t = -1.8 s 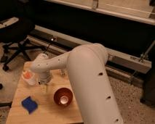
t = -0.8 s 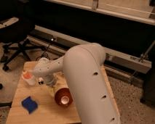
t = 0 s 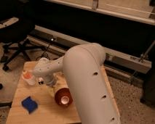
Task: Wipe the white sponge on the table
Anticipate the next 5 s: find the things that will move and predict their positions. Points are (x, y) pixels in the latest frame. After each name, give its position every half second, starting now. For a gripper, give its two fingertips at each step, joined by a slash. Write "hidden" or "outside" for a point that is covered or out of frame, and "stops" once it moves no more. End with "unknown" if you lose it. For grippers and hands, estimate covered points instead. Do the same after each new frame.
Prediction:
robot's right gripper: (53, 95)/(57, 81) (53, 95)/(57, 81) (51, 95)/(55, 80) (44, 98)/(49, 83) (36, 103)/(41, 86) (30, 106)/(39, 89) (30, 106)/(39, 89) (26, 113)/(37, 96) (22, 111)/(35, 96) (19, 116)/(32, 99) (19, 117)/(33, 101)

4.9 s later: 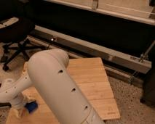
blue sponge: (30, 105) (30, 105) (30, 105) (30, 105) (29, 104) (28, 104) (27, 104) (24, 104) (20, 103) (20, 100) (22, 97)
robot's right gripper: (19, 117)/(33, 101) (22, 115)/(33, 102) (22, 113)/(32, 101) (23, 111)/(33, 100) (23, 110)/(32, 99) (23, 110)/(32, 98) (24, 107)/(29, 100) (20, 104)/(22, 101) (18, 102)/(20, 99) (18, 99)/(20, 96) (21, 95)/(23, 92)

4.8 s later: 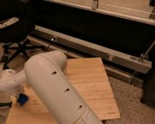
blue sponge: (21, 98) (24, 96) (28, 97) (32, 97) (34, 99) (37, 101) (38, 104) (38, 108) (36, 112) (32, 115) (27, 117)
robot's right gripper: (20, 96)/(22, 94) (24, 94)/(26, 92) (29, 94)/(31, 91) (32, 96)/(34, 93) (35, 97)/(37, 94) (37, 99)/(39, 96) (38, 104)/(40, 101) (37, 107)/(39, 104) (33, 110)/(36, 107) (29, 114)/(31, 111) (23, 116)/(26, 113)

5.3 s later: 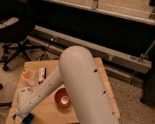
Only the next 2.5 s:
blue sponge: (23, 117) (19, 117) (15, 114) (14, 109) (16, 104) (19, 99)
robot's right gripper: (20, 117)/(22, 114) (15, 117)/(17, 113) (12, 114)/(14, 110) (12, 108)/(13, 104) (14, 102)/(16, 99) (18, 97)/(20, 94)

